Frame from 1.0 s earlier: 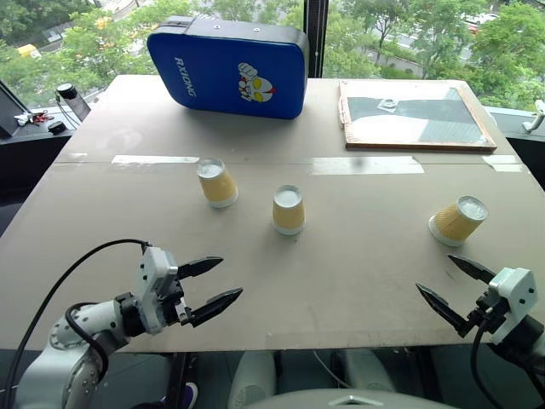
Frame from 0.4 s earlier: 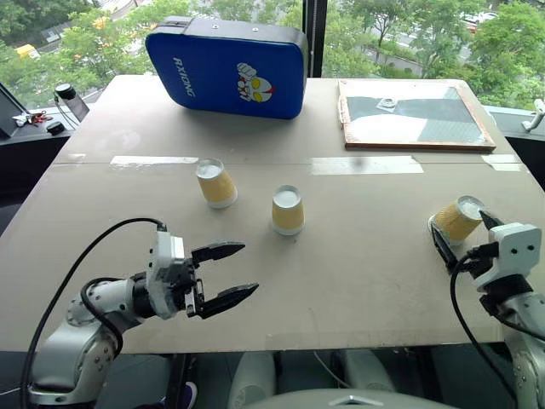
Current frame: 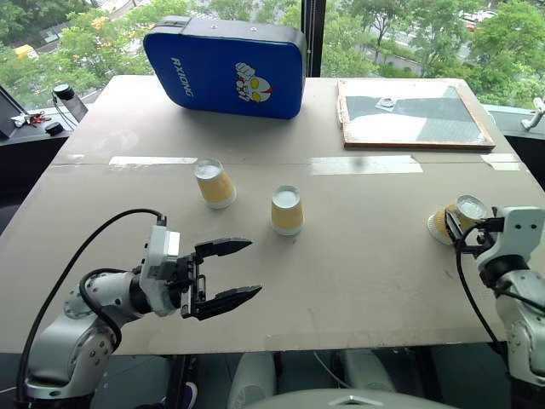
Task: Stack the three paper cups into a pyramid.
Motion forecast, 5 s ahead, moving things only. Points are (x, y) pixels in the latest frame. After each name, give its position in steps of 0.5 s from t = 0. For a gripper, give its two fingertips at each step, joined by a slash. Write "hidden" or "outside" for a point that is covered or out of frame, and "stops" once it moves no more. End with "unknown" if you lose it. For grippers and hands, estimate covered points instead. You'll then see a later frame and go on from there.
yellow paper cup: (457, 222) (459, 222) (378, 214) (355, 216) (343, 219) (345, 218) stops
yellow paper cup: (288, 210) (288, 210) (288, 210) (288, 210) (288, 210) (289, 210) (293, 211) (299, 214) (310, 215) stops
left gripper: (253, 242)/(262, 287) (252, 246)/(263, 291) (230, 255)/(240, 296) (220, 258)/(231, 297) (222, 246)/(235, 281) (243, 204)/(261, 229) (278, 191)/(293, 213) (296, 192)/(309, 212) (307, 193)/(320, 214) (306, 194)/(318, 217) (275, 195)/(289, 219)
right gripper: (493, 206)/(445, 210) (479, 199)/(449, 201) (389, 189)/(360, 203) (361, 188)/(337, 208) (349, 194)/(323, 221) (361, 204)/(337, 247) (394, 225)/(364, 267) (415, 244)/(379, 287) (417, 249)/(380, 292) (417, 245)/(379, 288) (410, 223)/(378, 269)

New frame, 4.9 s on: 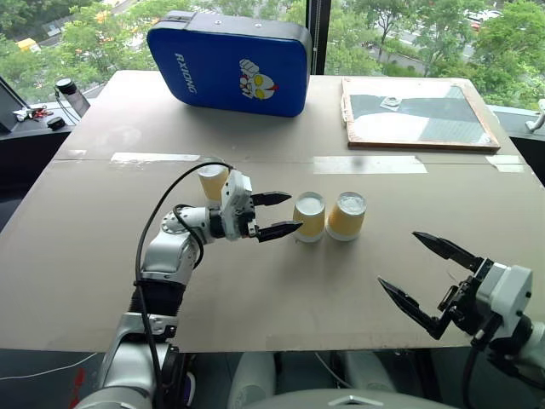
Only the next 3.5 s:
yellow paper cup: (217, 181) (229, 178) (226, 179) (233, 179) (329, 156) (336, 177) (340, 187) (339, 187)
left gripper: (292, 196)/(304, 222) (204, 192)/(228, 205) (201, 162)/(227, 173) (223, 159)/(244, 169) (324, 125)/(340, 147) (337, 147)/(348, 173) (336, 149)/(345, 176) (312, 131)/(323, 157)
right gripper: (412, 233)/(377, 277) (400, 185)/(380, 235) (400, 192)/(383, 242) (403, 193)/(381, 242) (447, 219)/(416, 258) (456, 225)/(418, 264) (456, 223)/(418, 262) (450, 218)/(415, 256)

